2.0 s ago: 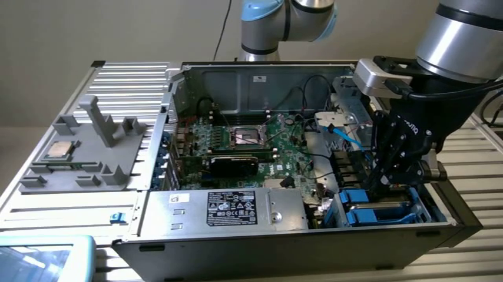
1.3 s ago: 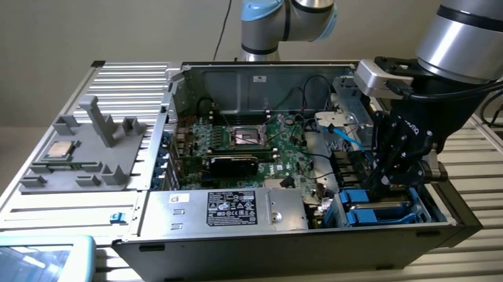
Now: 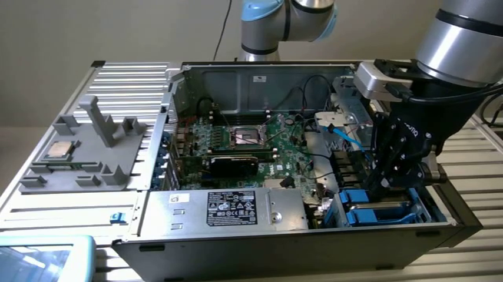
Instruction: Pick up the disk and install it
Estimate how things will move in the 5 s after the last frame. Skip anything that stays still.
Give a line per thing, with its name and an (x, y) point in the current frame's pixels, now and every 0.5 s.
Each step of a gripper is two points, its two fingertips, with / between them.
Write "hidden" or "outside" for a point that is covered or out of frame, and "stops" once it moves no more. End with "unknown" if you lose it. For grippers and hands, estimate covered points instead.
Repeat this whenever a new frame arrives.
gripper: (377, 186)/(378, 189) (376, 180)/(382, 191) (384, 172)/(390, 183) (389, 163)/(396, 173) (390, 156)/(397, 166) (390, 156)/(397, 166) (390, 156)/(397, 166) (390, 156)/(397, 166) (392, 159)/(395, 163) stops

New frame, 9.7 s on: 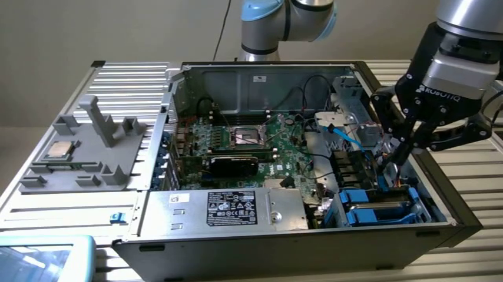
gripper: (399, 158)/(400, 158) (400, 158)/(400, 158) (400, 157)/(400, 157) (400, 157)/(401, 157) (399, 157)/(399, 157) (399, 157)/(399, 157) (396, 157)/(397, 157) (390, 157)/(390, 157) (384, 157)/(384, 157) (385, 164)/(386, 164) (386, 169)/(386, 169)

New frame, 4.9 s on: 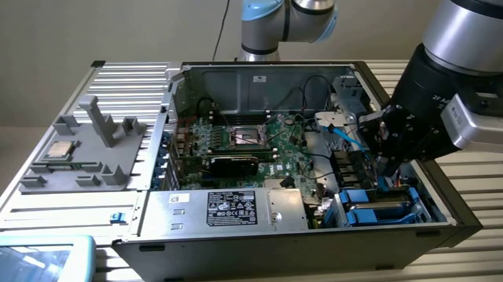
gripper: (386, 169)/(386, 169) (384, 170)/(384, 170) (384, 170)/(385, 170) (385, 170)/(386, 170) (386, 171)/(386, 171) (387, 175)/(387, 175) (385, 179)/(385, 179) (384, 182)/(384, 182) (385, 185)/(386, 185) stops

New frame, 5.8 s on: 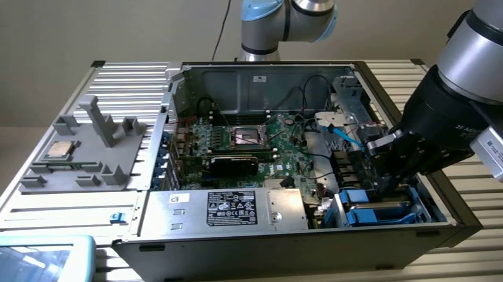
gripper: (387, 183)/(387, 183) (394, 182)/(395, 182) (399, 182)/(399, 182) (398, 184)/(399, 184) (397, 185)/(398, 185) (397, 187)/(397, 187) (396, 187)/(396, 187) (396, 188)/(396, 188) (401, 181)/(401, 181) (406, 170)/(406, 170) (405, 159)/(405, 159)

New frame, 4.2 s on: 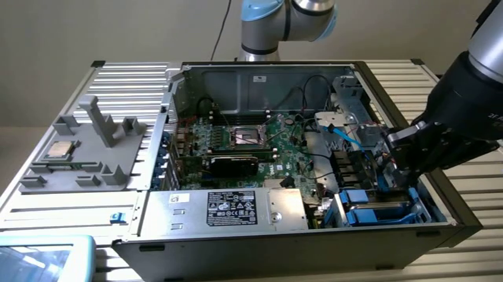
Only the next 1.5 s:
gripper: (403, 177)/(404, 177) (406, 165)/(406, 165) (403, 156)/(404, 156) (400, 150)/(400, 150)

